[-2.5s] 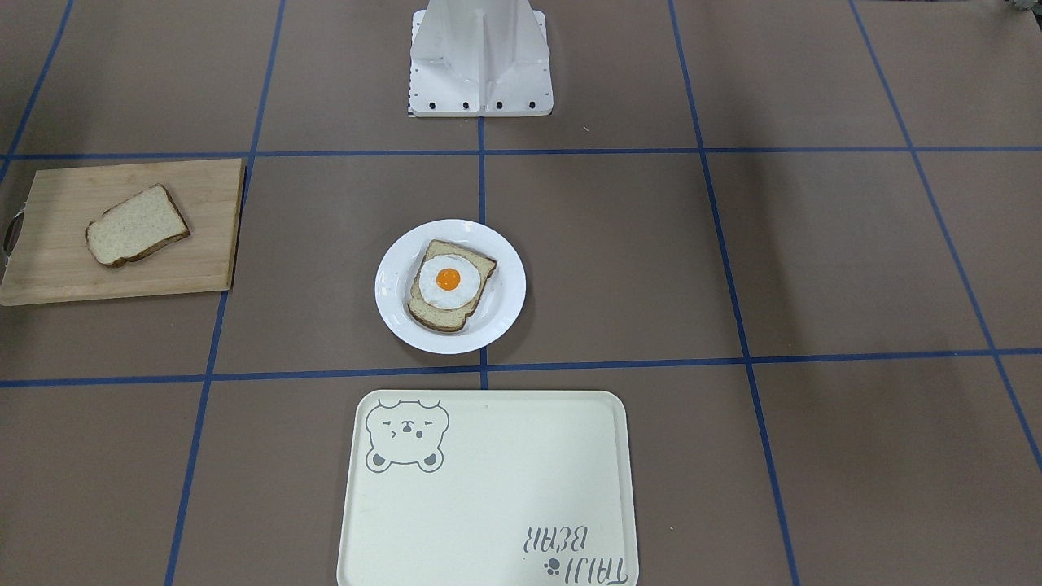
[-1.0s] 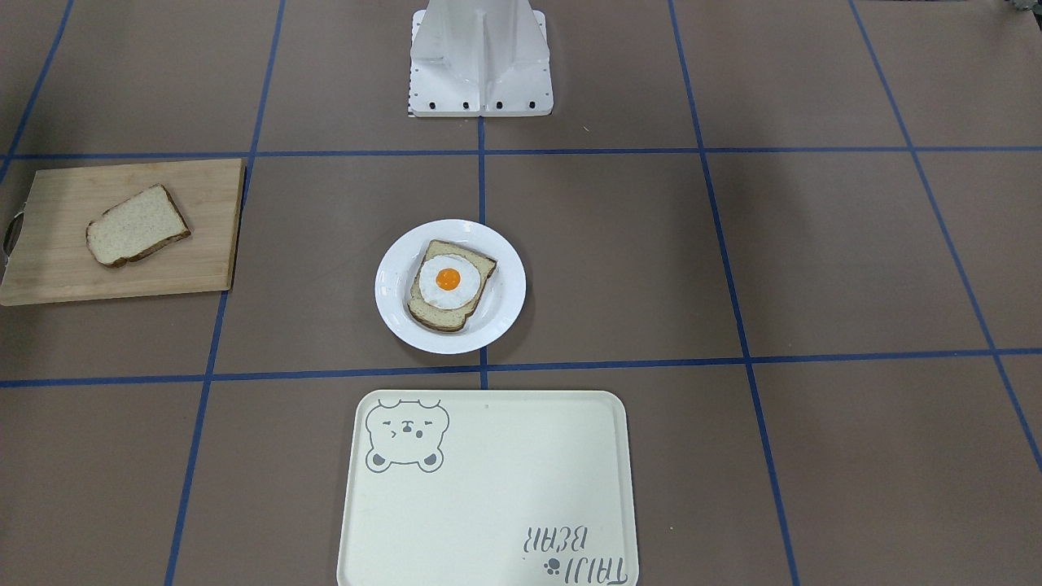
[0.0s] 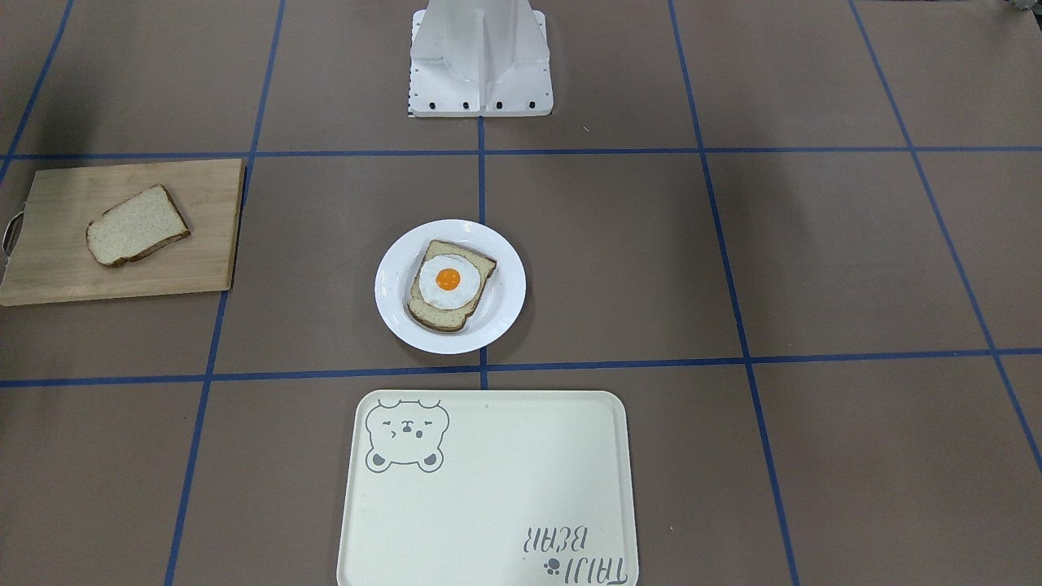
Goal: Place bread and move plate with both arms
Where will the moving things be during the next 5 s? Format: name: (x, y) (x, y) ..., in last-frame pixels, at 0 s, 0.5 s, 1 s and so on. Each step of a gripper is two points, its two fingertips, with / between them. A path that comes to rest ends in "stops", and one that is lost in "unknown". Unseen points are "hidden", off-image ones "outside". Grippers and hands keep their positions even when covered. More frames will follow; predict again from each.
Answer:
plain bread slice: (137, 226) (137, 226) (137, 226) (137, 226) (137, 226) (140, 226) (147, 224) (147, 221) (144, 217) (140, 213) (209, 248)
robot's right gripper: outside (61, 242)/(17, 242) (94, 227)/(59, 227) (104, 223)/(78, 224) (107, 231)/(81, 231) (110, 234)/(88, 234) (110, 234)/(102, 234) (112, 228)/(109, 229) (93, 214)/(91, 214) (86, 209)/(84, 210) (120, 243)/(118, 244)

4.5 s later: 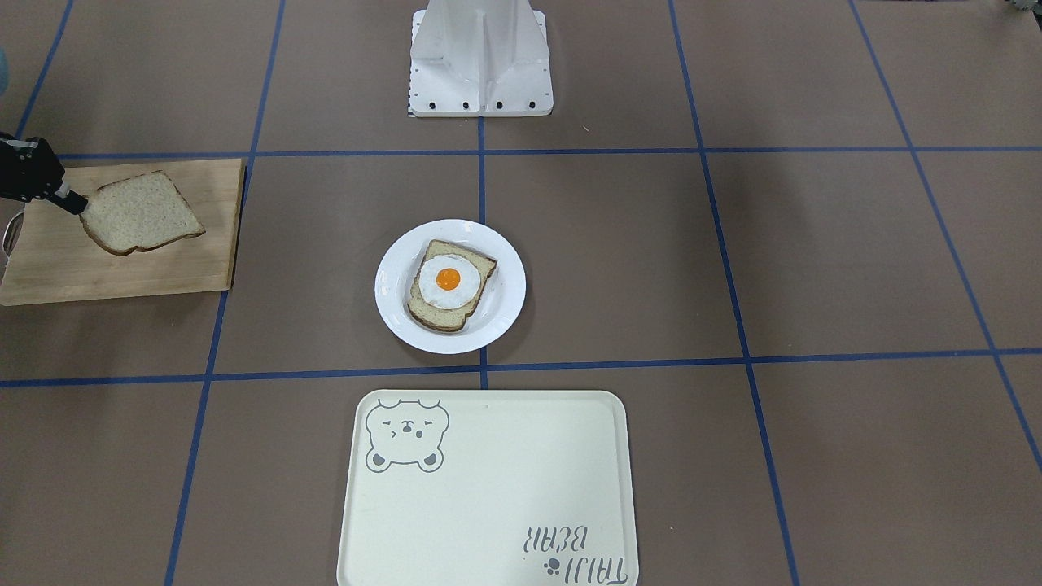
plain bread slice: (140, 213) (211, 249) (285, 269) (363, 259) (441, 250) (451, 262) (453, 277) (455, 285) stops
robot's left gripper: outside outside outside outside outside outside outside outside outside outside (911, 279)/(860, 257)
robot's right gripper: (86, 210)/(85, 210) (122, 245)/(121, 246) (260, 269)/(259, 270) (370, 262)/(368, 263) (413, 254)/(411, 255) (421, 267)/(420, 269) (418, 289)/(417, 290) (418, 299)/(405, 309) (403, 305)/(355, 335) (245, 383)/(175, 399) outside

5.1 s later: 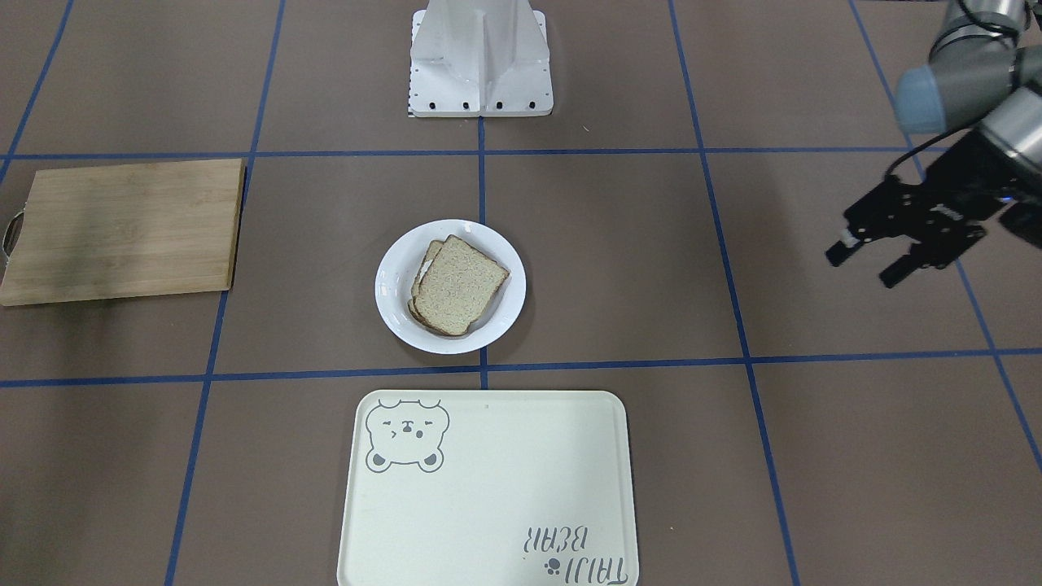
plain bread slice: (459, 285) (459, 285) (459, 285) (459, 285) (457, 285) (454, 285) (452, 285) (447, 285) (439, 284) (434, 280) (429, 276)
white round plate: (451, 286) (451, 286) (451, 286) (451, 286) (449, 286) (446, 286) (444, 286) (440, 286) (433, 286) (428, 283) (423, 279)
bread slice with fried egg: (449, 285) (449, 285) (449, 285) (449, 285) (448, 285) (446, 285) (444, 285) (440, 285) (433, 286) (429, 283) (424, 280)
robot's left gripper: (878, 281)/(829, 260) (650, 273)/(605, 257) (549, 276)/(513, 260) (532, 288)/(512, 280) (531, 296)/(514, 291) (516, 288)/(504, 285) (512, 287)/(504, 285) (507, 283)/(499, 281) (494, 279)/(487, 277) (488, 275)/(485, 274) (482, 266)/(480, 265)

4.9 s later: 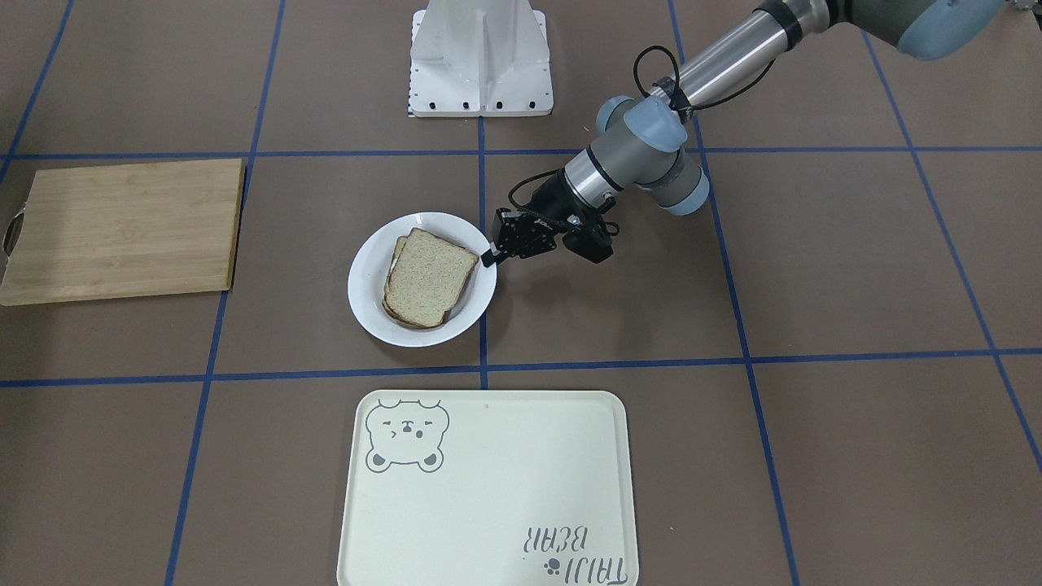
plain bread slice: (430, 277) (437, 303) (458, 365) (478, 427) (488, 461) (495, 483) (501, 506) stops
white round plate: (423, 280) (430, 305) (449, 369) (468, 433) (479, 467) (486, 489) (493, 511) stops
bread slice with fried egg: (425, 280) (431, 307) (448, 369) (466, 431) (476, 466) (483, 490) (490, 514) stops
robot's left gripper: (482, 267)/(480, 266) (478, 260)/(477, 260) (491, 283)/(489, 282) (530, 358)/(529, 358) (540, 442)/(538, 443) (533, 447)/(522, 453) (572, 373)/(526, 377) (665, 323)/(597, 320) (990, 315)/(897, 302) outside outside

